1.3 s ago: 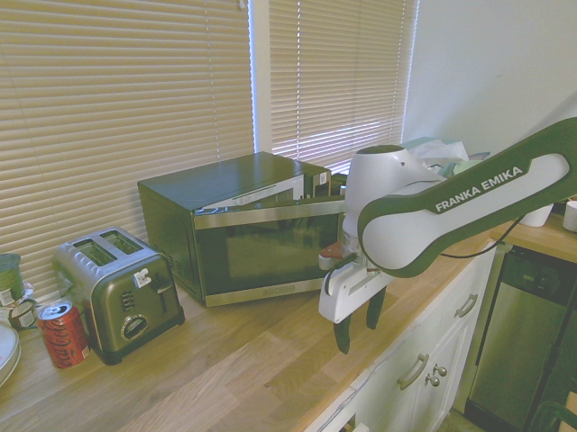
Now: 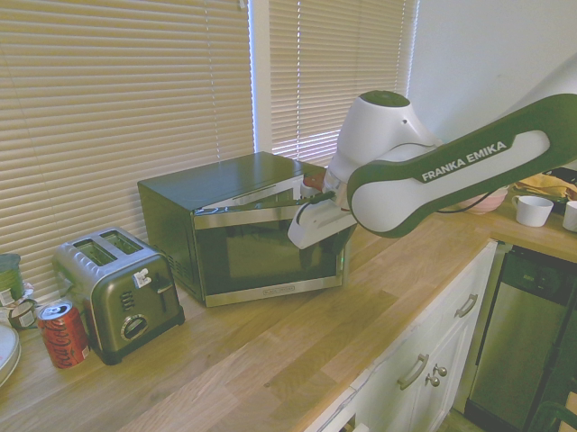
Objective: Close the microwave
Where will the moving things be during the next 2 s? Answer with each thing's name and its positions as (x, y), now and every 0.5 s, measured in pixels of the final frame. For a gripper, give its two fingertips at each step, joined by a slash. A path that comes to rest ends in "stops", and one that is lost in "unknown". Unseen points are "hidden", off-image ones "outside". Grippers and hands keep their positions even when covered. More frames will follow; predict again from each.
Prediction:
microwave door: (272, 251) (270, 248) (268, 246) (262, 241) (256, 237)
robot gripper: (305, 270)/(336, 255) (296, 250)/(328, 236) (287, 230)/(319, 216) (277, 215)/(309, 202) (268, 212)/(302, 198)

